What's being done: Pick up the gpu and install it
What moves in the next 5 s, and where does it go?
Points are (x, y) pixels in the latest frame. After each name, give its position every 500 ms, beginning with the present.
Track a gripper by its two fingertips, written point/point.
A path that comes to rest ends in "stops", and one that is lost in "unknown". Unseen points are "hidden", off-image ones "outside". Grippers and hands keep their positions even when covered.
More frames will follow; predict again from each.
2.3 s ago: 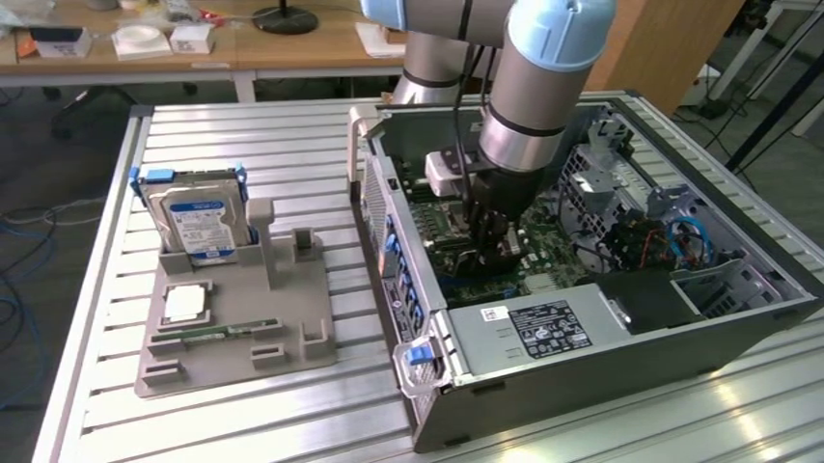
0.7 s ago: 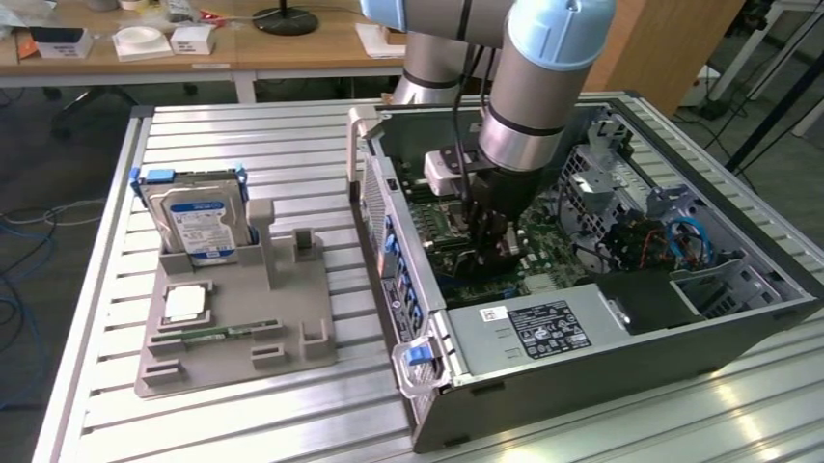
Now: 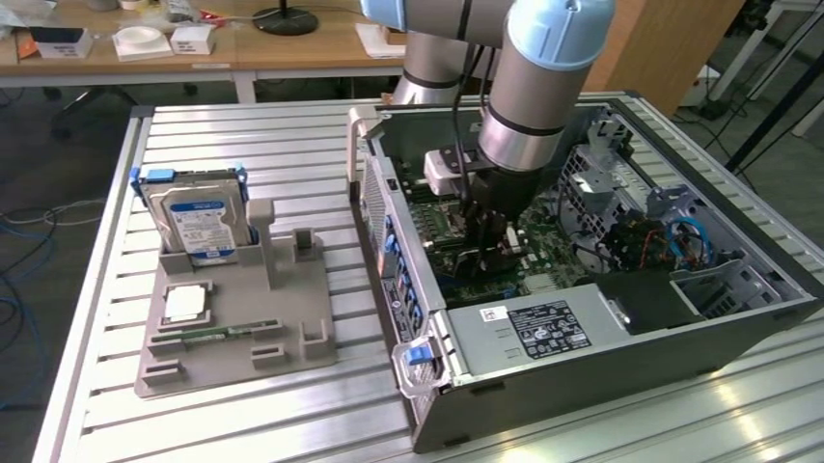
gripper: (470, 254)/(479, 273) (472, 243)/(483, 266) (473, 235)/(484, 257) (476, 239)/(481, 251) (478, 245)/(479, 245) stops

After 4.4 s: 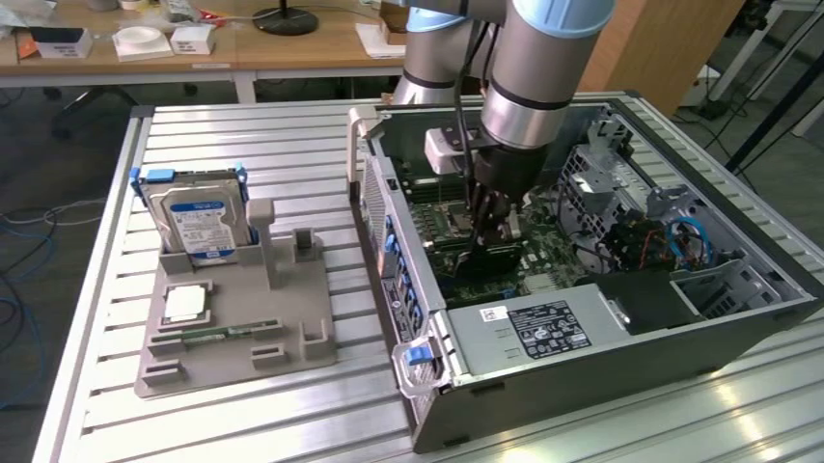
gripper: (476, 250)/(476, 251) (475, 250)/(476, 251) (477, 245)/(477, 246) (476, 240)/(476, 241) (471, 239)/(471, 239) (465, 238)/(466, 239) (460, 237)/(460, 237) (454, 235)/(455, 235) (448, 234)/(449, 234) (440, 233)/(440, 234) (430, 234)/(430, 235)

